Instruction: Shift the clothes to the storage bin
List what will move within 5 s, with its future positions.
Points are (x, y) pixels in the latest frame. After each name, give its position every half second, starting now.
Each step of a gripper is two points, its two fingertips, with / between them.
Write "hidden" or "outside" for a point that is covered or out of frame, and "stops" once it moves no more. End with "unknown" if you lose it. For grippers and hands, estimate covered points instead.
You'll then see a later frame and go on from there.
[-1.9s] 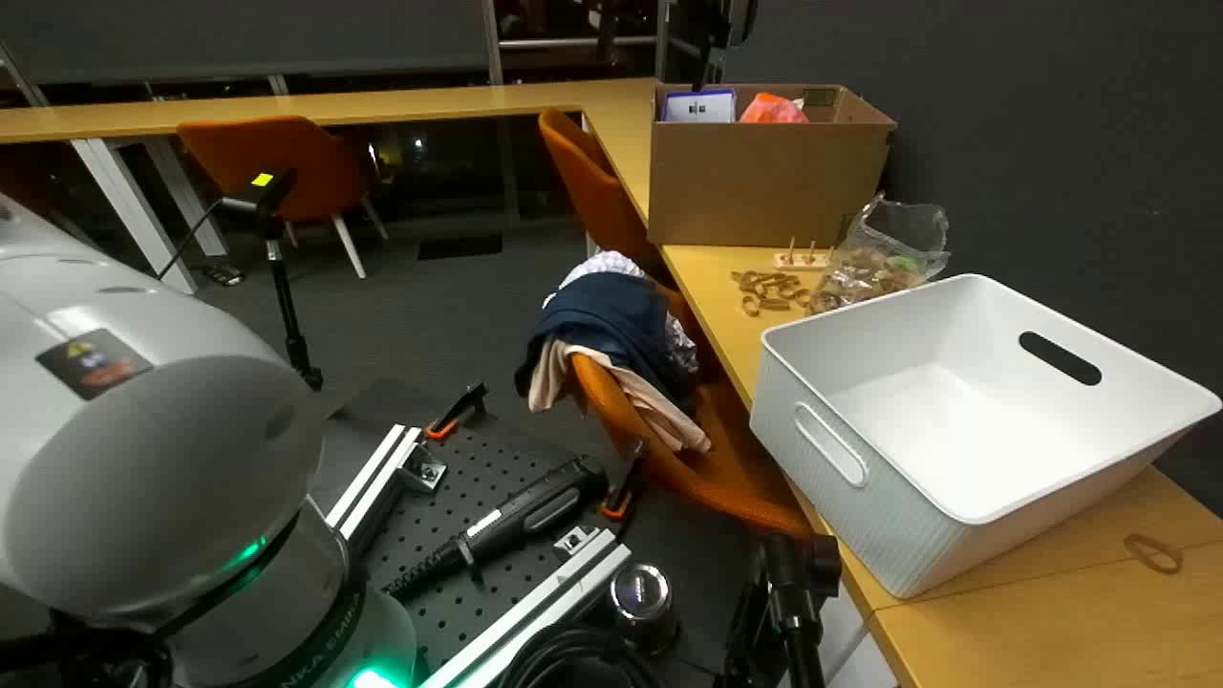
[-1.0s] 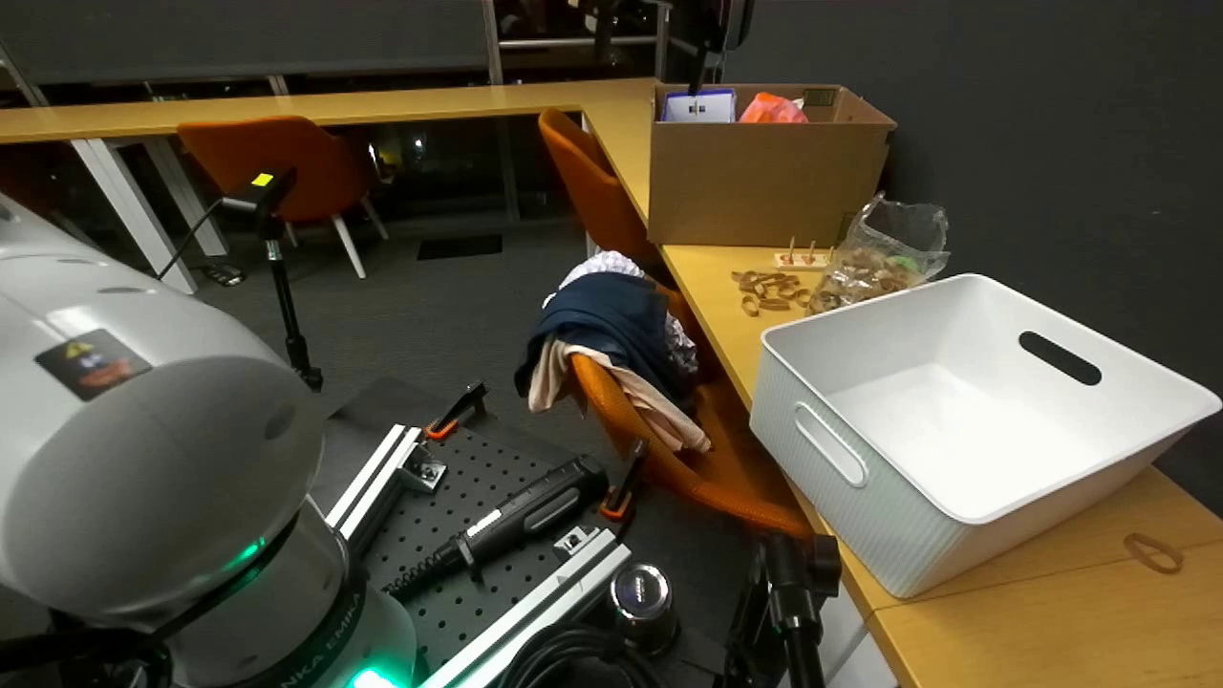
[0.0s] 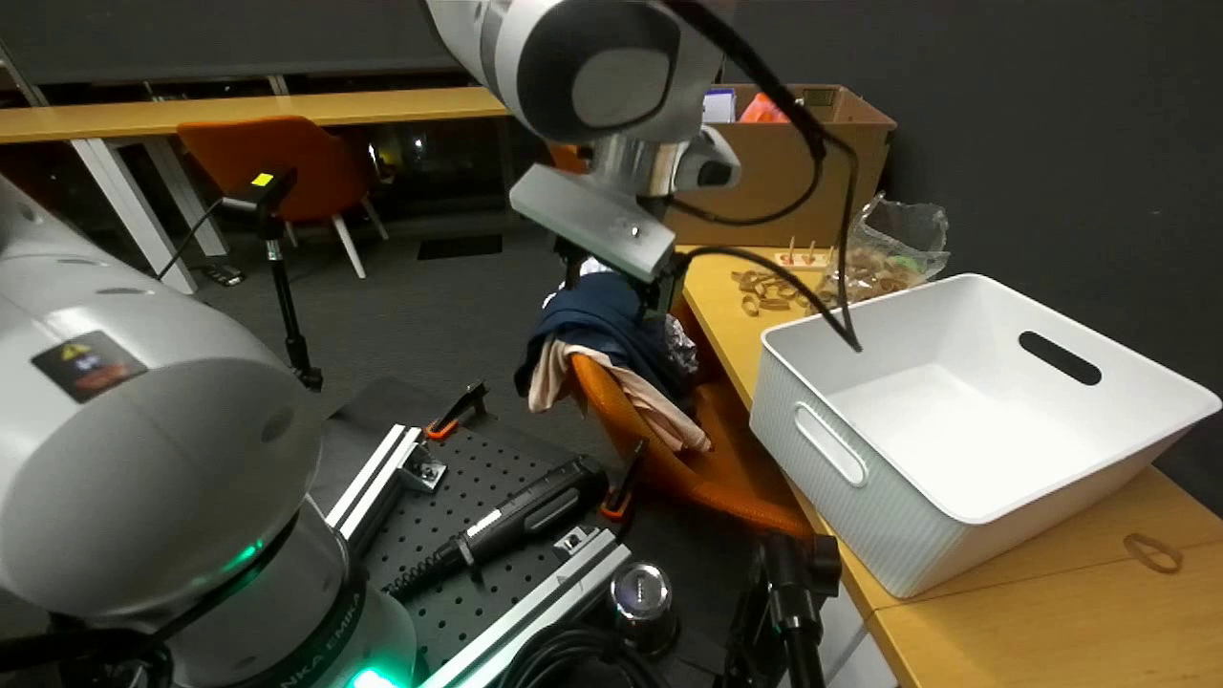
navy blue garment: (608, 336) (608, 340) (608, 342) (608, 342) (607, 341) (606, 340) (606, 338) (617, 303) (706, 223) (801, 157) (908, 225)
peach garment: (613, 384) (613, 384) (613, 384) (613, 384) (613, 382) (612, 379) (611, 376) (616, 329) (701, 263) (785, 203) (892, 267)
gripper: (638, 323)/(575, 288) (605, 368)/(549, 337) (615, 360)/(563, 333) (612, 335)/(564, 311) (599, 336)/(568, 320) (594, 326)/(582, 320) (596, 317)/(587, 312) (623, 252)/(613, 247) (732, 160)/(719, 155) (838, 61)/(821, 56) (1002, 107)/(975, 102)

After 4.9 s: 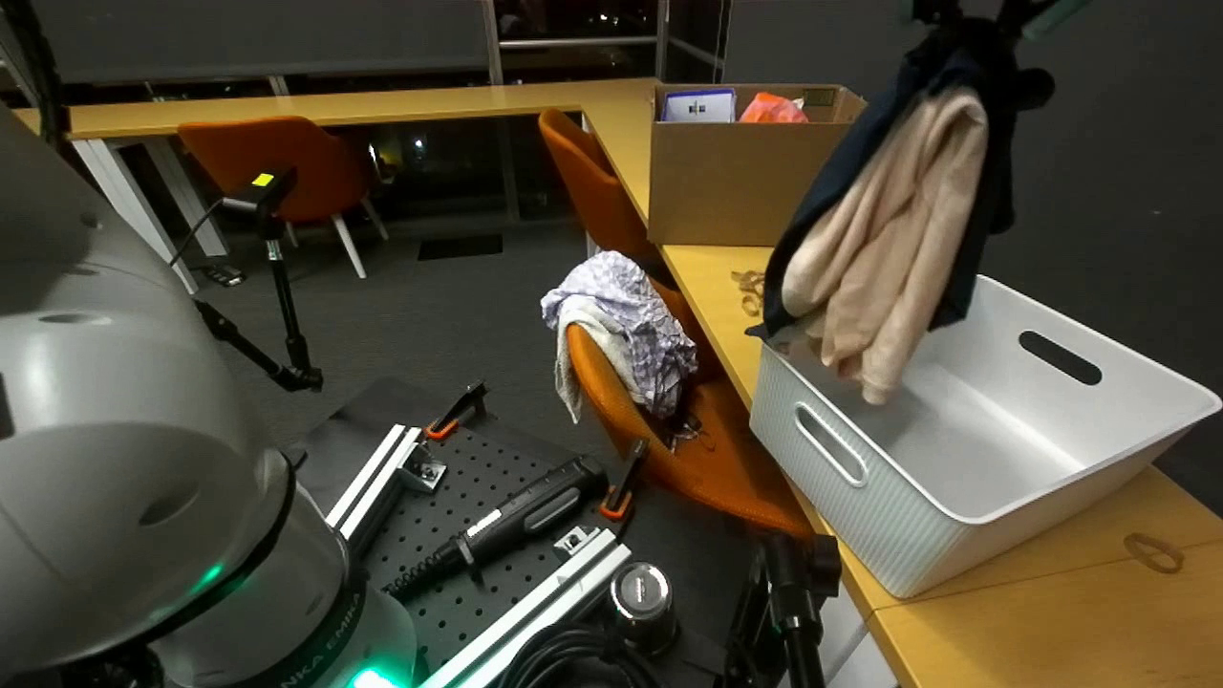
navy blue garment: (900, 201) (952, 376) (927, 419) stops
peach garment: (887, 243) (921, 416) (917, 459) (927, 455) (936, 451) stops
gripper: (979, 82)/(953, 77) (1002, 320)/(975, 312) (983, 404)/(959, 398) (1038, 363)/(1014, 360) (1039, 322)/(974, 315) (863, 217)/(786, 205) (671, 229)/(619, 197) (631, 291)/(596, 252) (615, 326)/(584, 290) (614, 325)/(584, 292) (606, 303)/(577, 270)

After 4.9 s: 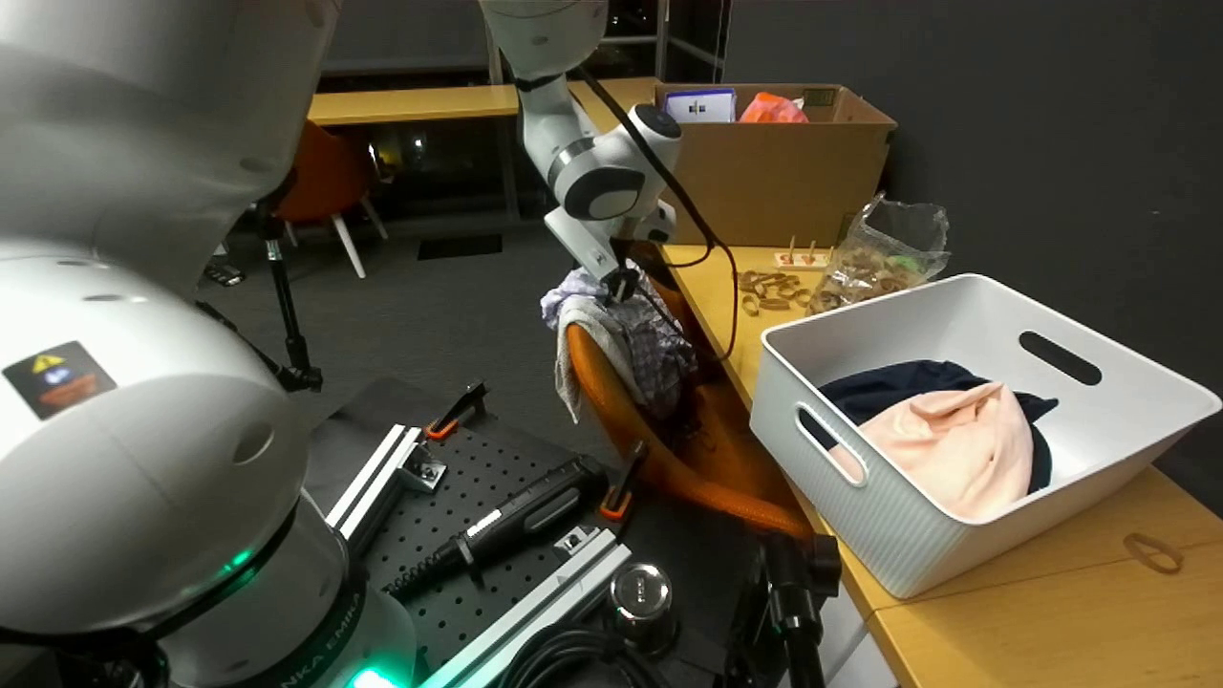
purple checkered garment: (627, 331) (627, 330) (627, 328) (626, 317) (638, 260) (718, 198) (856, 169) (997, 248) (1073, 345) (1008, 390) (1006, 432)
off-white towel: (594, 355) (594, 355) (594, 353) (597, 333) (616, 273) (698, 208) (846, 210) (961, 295) (997, 373) (895, 383) (893, 429)
gripper: (607, 302)/(577, 270) (602, 310)/(576, 280) (593, 294)/(582, 282) (584, 274)/(581, 271) (618, 196)/(615, 193) (719, 104)/(715, 101) (903, 54)/(897, 51) outside/(1211, 89) (1080, 206)/(1070, 203) (929, 281)/(921, 278) (961, 407)/(953, 404)

